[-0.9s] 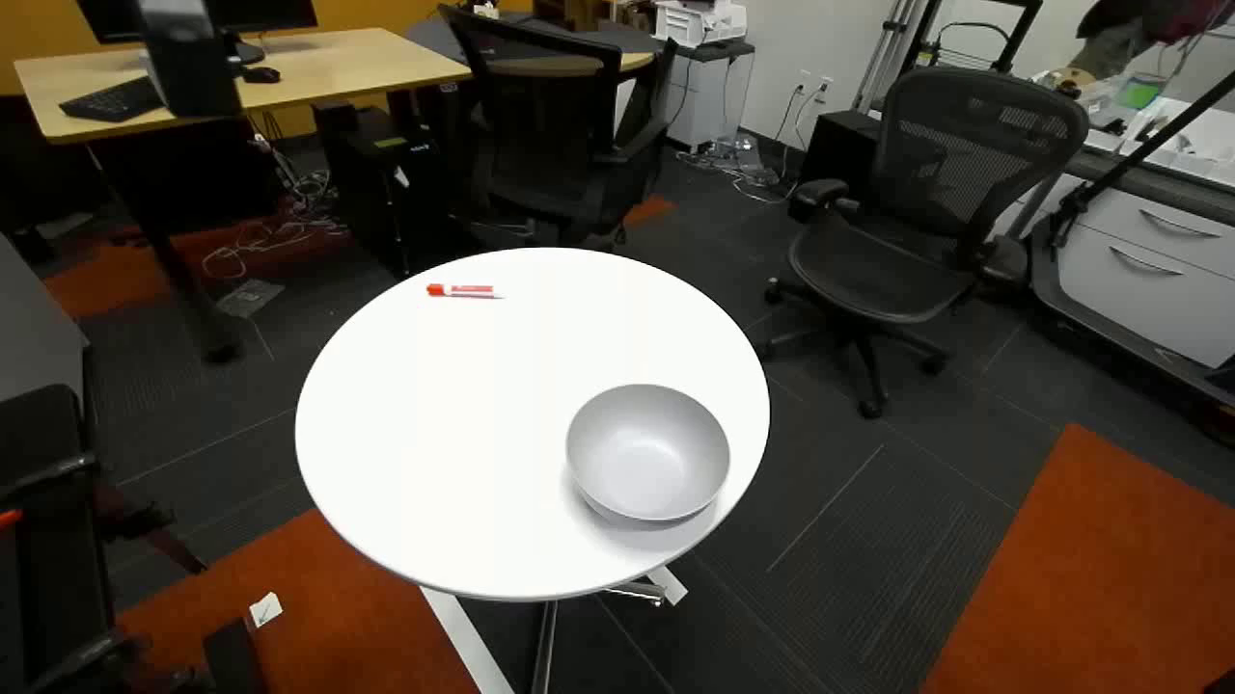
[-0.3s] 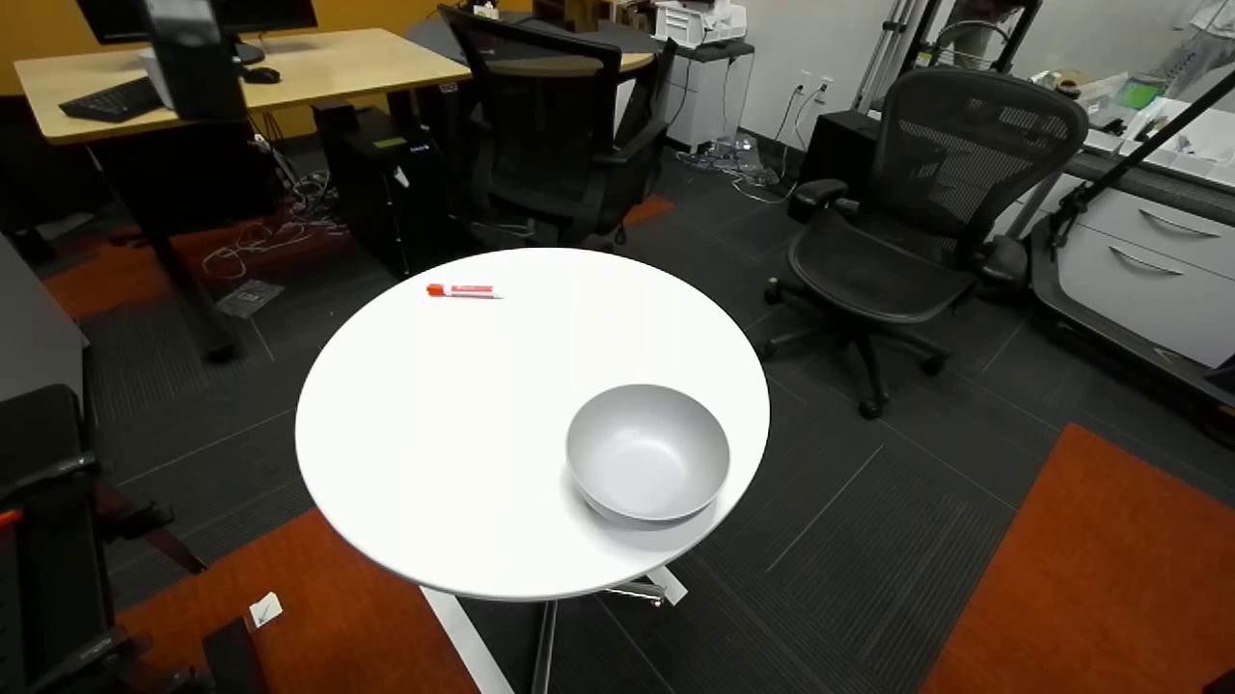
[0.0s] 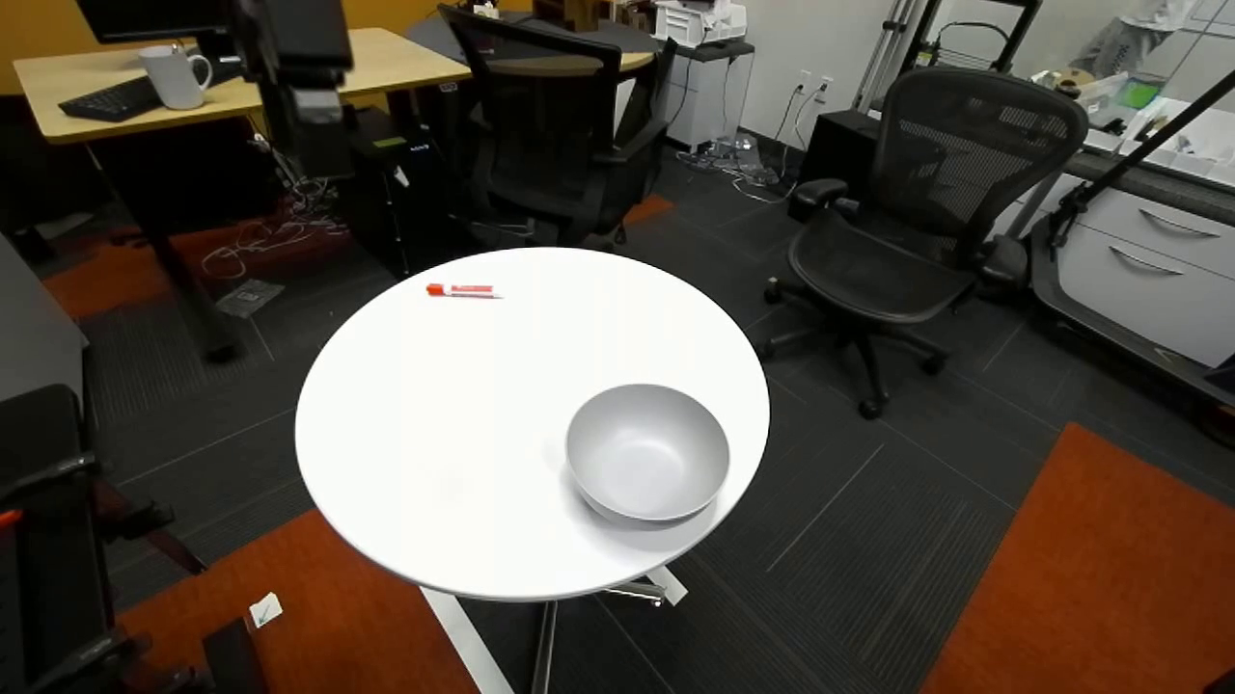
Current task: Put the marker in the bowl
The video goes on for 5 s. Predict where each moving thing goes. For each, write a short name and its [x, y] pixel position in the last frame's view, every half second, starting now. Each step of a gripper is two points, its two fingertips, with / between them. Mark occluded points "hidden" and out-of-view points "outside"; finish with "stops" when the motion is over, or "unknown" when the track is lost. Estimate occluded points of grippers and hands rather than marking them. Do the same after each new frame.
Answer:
gripper: [343, 174]/[306, 148] [480, 221]/[440, 190] [494, 217]/[467, 176] [484, 222]/[464, 177] [494, 242]/[482, 198] [501, 242]/[490, 198] [498, 252]/[491, 208] [476, 264]/[477, 223] [470, 281]/[472, 242] [470, 293]/[475, 255] [474, 301]/[480, 268]

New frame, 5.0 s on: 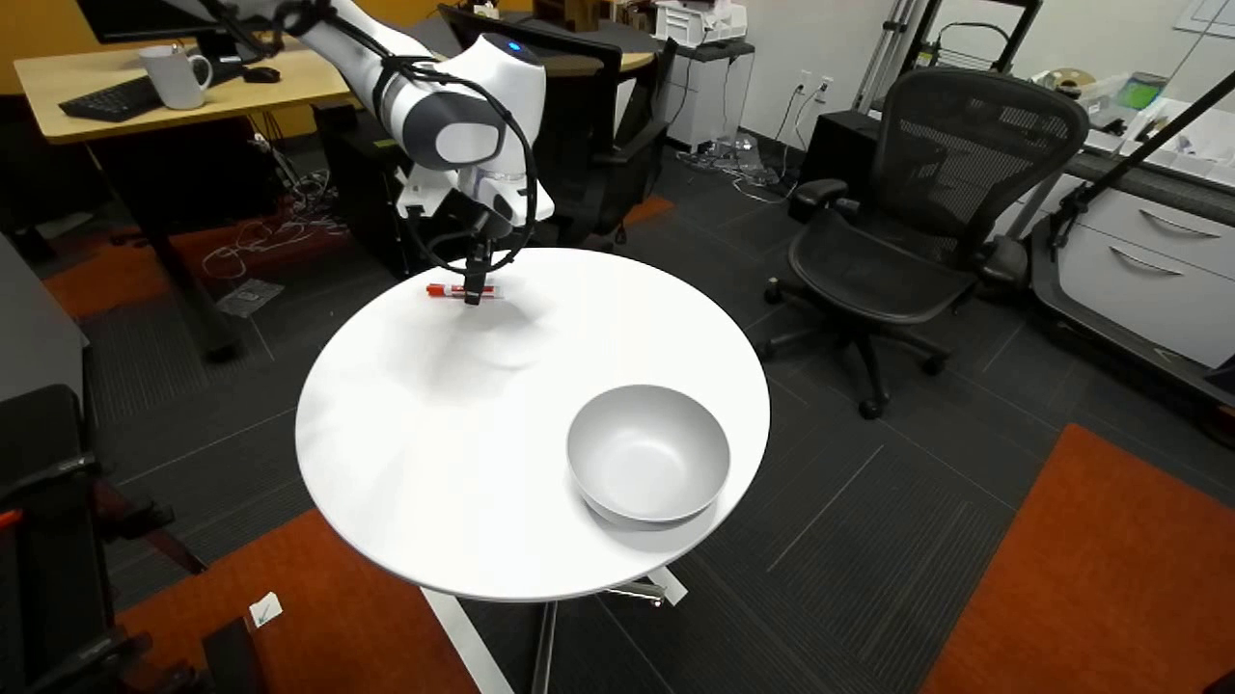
red and white marker: [465, 291] [466, 291] [473, 289] [508, 279] [544, 269] [579, 278] [613, 327] [645, 375] [657, 418] [637, 482] [643, 476]
gripper: [474, 301]/[480, 268] [478, 300]/[481, 287] [486, 295]/[488, 287] [511, 268]/[513, 262] [544, 257]/[547, 250] [601, 279]/[605, 270] [645, 331]/[647, 320] [670, 381]/[666, 370] [685, 417]/[679, 406] [703, 435]/[683, 404] [713, 440]/[681, 391]

